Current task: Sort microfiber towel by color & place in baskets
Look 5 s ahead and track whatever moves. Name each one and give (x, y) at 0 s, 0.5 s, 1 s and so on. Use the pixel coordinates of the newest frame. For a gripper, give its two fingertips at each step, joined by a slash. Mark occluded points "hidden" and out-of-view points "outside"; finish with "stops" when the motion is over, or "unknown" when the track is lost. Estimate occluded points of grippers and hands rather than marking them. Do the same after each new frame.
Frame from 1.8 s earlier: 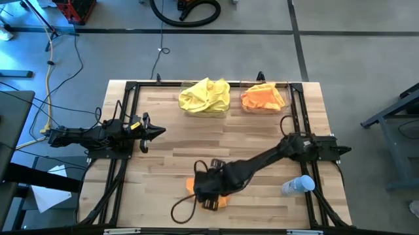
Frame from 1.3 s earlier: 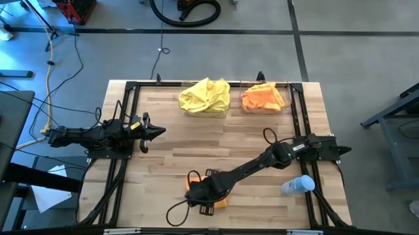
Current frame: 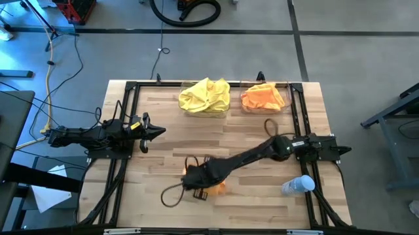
orange microfiber towel: (206, 181) (203, 131) (221, 106) (238, 84) (252, 73) (261, 63) (258, 64) (272, 82) (267, 90) (265, 94) (263, 95)
robot's right gripper: (203, 181)/(203, 181) (207, 139)/(208, 138) (230, 98)/(230, 98) (239, 79)/(239, 79) (251, 64)/(251, 64) (263, 54)/(264, 53) (258, 59)/(258, 58) (277, 79)/(277, 79) (269, 89)/(269, 89) (266, 98)/(266, 98) (260, 93)/(267, 93)

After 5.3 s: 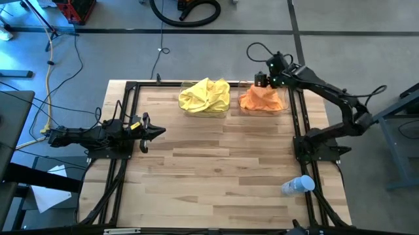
robot's right gripper: (261, 83)/(269, 83) (258, 93)/(266, 93) (254, 104)/(262, 103) (259, 95)/(267, 95) (249, 100)/(257, 98) (238, 122)/(239, 119) (243, 144)/(243, 144) (255, 140)/(255, 140) (260, 137)/(260, 137) (262, 135)/(262, 135) (262, 134)/(262, 134)

